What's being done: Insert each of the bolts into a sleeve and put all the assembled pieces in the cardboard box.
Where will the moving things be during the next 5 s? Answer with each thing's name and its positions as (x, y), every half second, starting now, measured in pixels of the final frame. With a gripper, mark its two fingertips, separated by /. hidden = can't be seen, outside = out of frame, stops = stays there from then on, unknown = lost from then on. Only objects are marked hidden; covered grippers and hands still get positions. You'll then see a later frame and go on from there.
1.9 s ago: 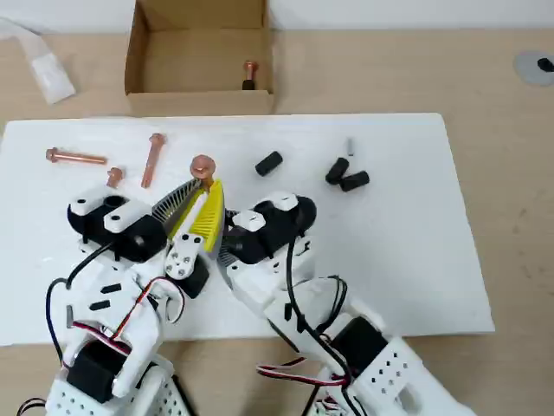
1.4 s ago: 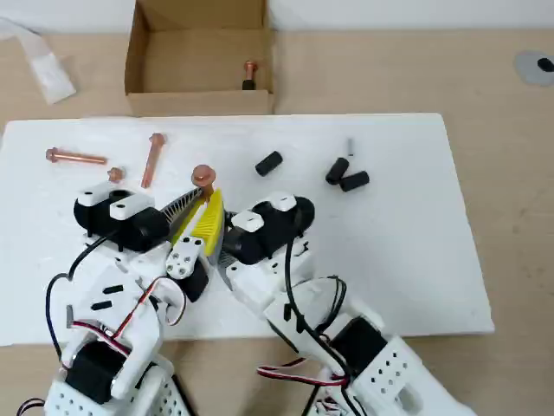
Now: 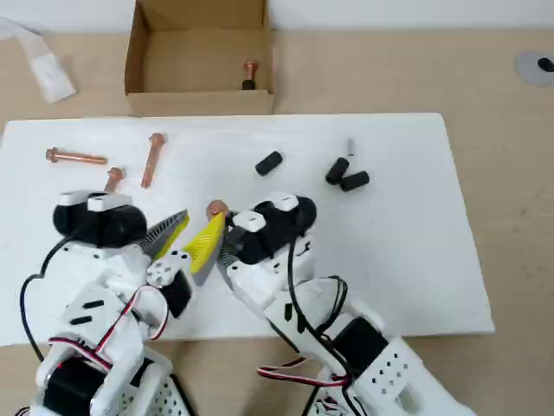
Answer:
copper bolt: (222, 220) (236, 168) hidden hidden hidden hidden hidden (252, 75) stops
black sleeve: (231, 223) hidden hidden hidden hidden hidden hidden (243, 66) stops
left gripper: (187, 211)/(222, 213) (151, 218)/(184, 220) (87, 218)/(113, 220) (85, 218)/(110, 220) (85, 218)/(110, 220) (82, 206)/(108, 207) (79, 194)/(106, 194) (79, 184)/(106, 183) (94, 185)/(119, 185) (94, 180)/(120, 180) (96, 175)/(121, 175)
right gripper: (222, 227)/(236, 214) (225, 175)/(241, 165) (216, 69)/(233, 61) (235, 54)/(250, 49) (232, 71)/(250, 66) (234, 73)/(255, 67) (236, 75)/(259, 68) stops

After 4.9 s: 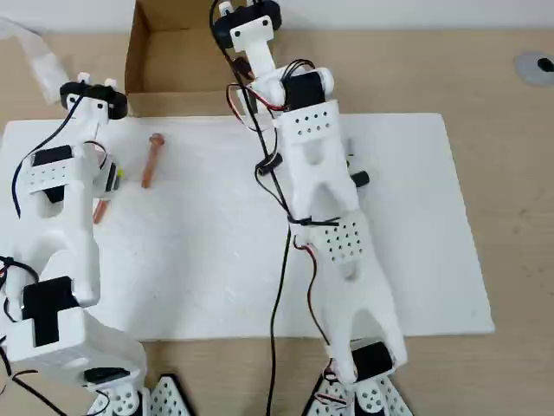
copper bolt: (106, 195) (106, 195) (111, 196) hidden (88, 187) (88, 191) (87, 196) (87, 202) (87, 203) (87, 203) (77, 198)
left gripper: (95, 174)/(120, 173) (100, 179)/(125, 179) (110, 178)/(128, 179) (104, 170)/(120, 170) (88, 174)/(103, 175) (82, 183)/(96, 185) (81, 188)/(95, 189) (81, 192)/(94, 193) (80, 193)/(94, 194) (80, 193)/(94, 194) (70, 188)/(83, 189)
right gripper: (238, 76)/(262, 68) (238, 76)/(262, 68) (238, 76)/(262, 68) (250, 85)/(275, 78) (259, 127)/(285, 119) (259, 154)/(286, 145) (259, 159)/(285, 149) (258, 164)/(284, 153) (257, 166)/(282, 155) (254, 168)/(278, 157) (241, 145)/(261, 136)

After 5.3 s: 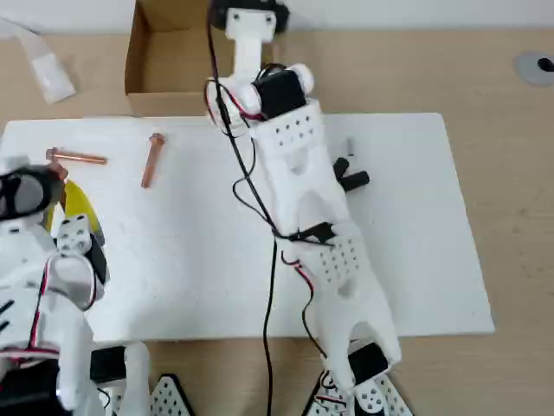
copper bolt: (62, 191) (61, 198) (48, 182) (102, 180) (135, 156) (165, 160) (194, 177) (192, 182) (203, 182) (218, 183) (222, 180)
black sleeve: hidden (223, 43) (257, 61) (296, 192) (286, 206) (232, 216) (224, 215) (227, 213) stops
left gripper: (54, 181)/(68, 180) (53, 188)/(68, 187) (37, 172)/(55, 167) (88, 168)/(106, 164) (118, 140)/(138, 135) (147, 148)/(167, 143) (176, 161)/(197, 158) (175, 166)/(196, 163) (185, 165)/(206, 162) (202, 165)/(222, 164) (208, 162)/(227, 161)
right gripper: (229, 107)/(248, 101) (210, 52)/(234, 42) (242, 66)/(271, 54) (283, 199)/(309, 187) (274, 211)/(296, 199) (222, 219)/(241, 204) (214, 217)/(233, 201) (218, 216)/(237, 199) stops

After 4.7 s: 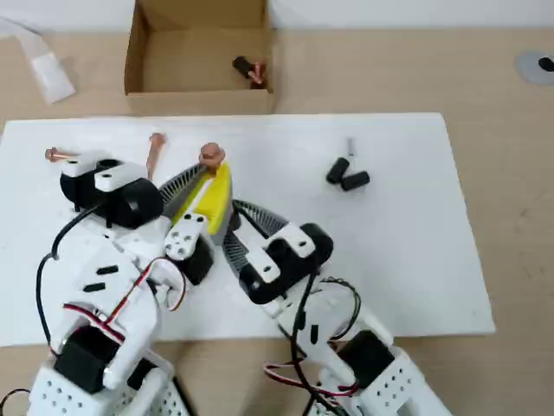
copper bolt: (221, 182) (222, 179) (221, 177) (219, 175) (225, 165) (243, 145) stops
black sleeve: (230, 216) (230, 216) (230, 217) (229, 219) (233, 217) (246, 209) (269, 196) (280, 191) stops
left gripper: (206, 164)/(225, 163) (209, 160)/(228, 159) (209, 164)/(226, 164) (209, 168)/(224, 169) (210, 175)/(222, 176) (213, 186)/(220, 187) (159, 175)/(179, 174) (138, 178)/(167, 153) (144, 158)/(172, 141) (151, 141)/(177, 131) (158, 141)/(176, 136)
right gripper: (221, 218)/(239, 202) (221, 218)/(239, 202) (220, 220)/(239, 204) (220, 222)/(238, 205) (224, 219)/(243, 204) (236, 211)/(255, 197) (258, 198)/(279, 185) (267, 193)/(289, 180) stops

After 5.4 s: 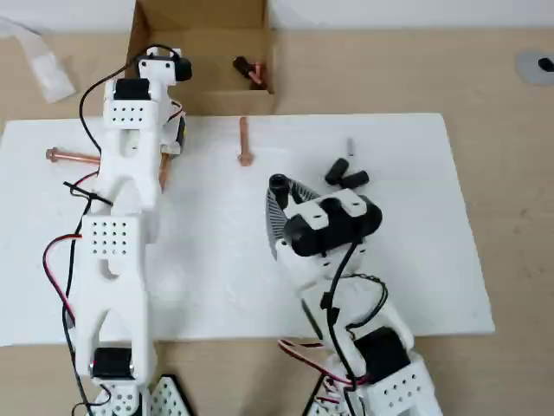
black sleeve: (280, 191) (278, 192) (254, 203) (247, 209) (239, 214) stops
copper bolt: (164, 163) (162, 135) (191, 128) (193, 157) (215, 176) (217, 193) (217, 190) (217, 182) (220, 182) (226, 182) (227, 177)
left gripper: (161, 143)/(175, 141) (157, 113)/(171, 112) (183, 101)/(200, 99) (176, 133)/(197, 131) (192, 157)/(215, 153) (195, 171)/(220, 171) (197, 169)/(221, 169) (197, 161)/(219, 162) (200, 161)/(223, 162) (207, 160)/(230, 162) (209, 155)/(231, 157)
right gripper: (267, 193)/(289, 180) (266, 194)/(287, 181) (243, 206)/(264, 191) (236, 211)/(257, 196) (229, 217)/(248, 201) stops

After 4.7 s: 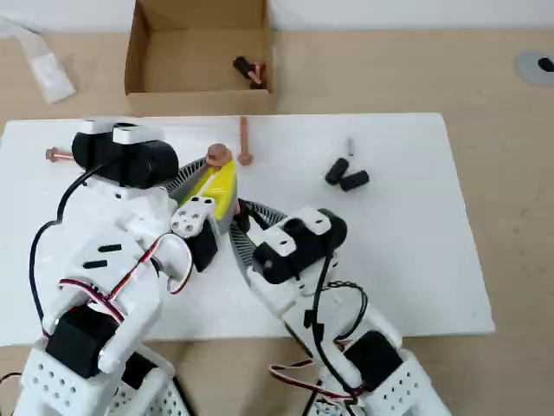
copper bolt: (252, 75) (252, 75) (252, 75) (252, 75) (252, 75) (252, 75) hidden hidden hidden hidden (241, 85)
copper bolt: (228, 179) (227, 176) (228, 176) (233, 186) (236, 197) (236, 201) hidden hidden hidden (225, 77) (203, 88)
left gripper: (209, 158)/(232, 159) (208, 154)/(230, 155) (210, 152)/(231, 153) (217, 164)/(238, 166) (220, 179)/(255, 180) (203, 178)/(246, 181) (131, 169)/(155, 168) (75, 169)/(91, 166) (71, 177)/(88, 174) (80, 190)/(98, 188) (81, 203)/(98, 202)
right gripper: (229, 218)/(248, 201) (229, 218)/(248, 201) (229, 218)/(248, 202) (230, 219)/(249, 202) (230, 218)/(249, 202) (231, 220)/(250, 203) (228, 138)/(247, 126) (215, 37)/(234, 28) (224, 33)/(244, 27) (230, 57)/(261, 49) (259, 68)/(290, 61)

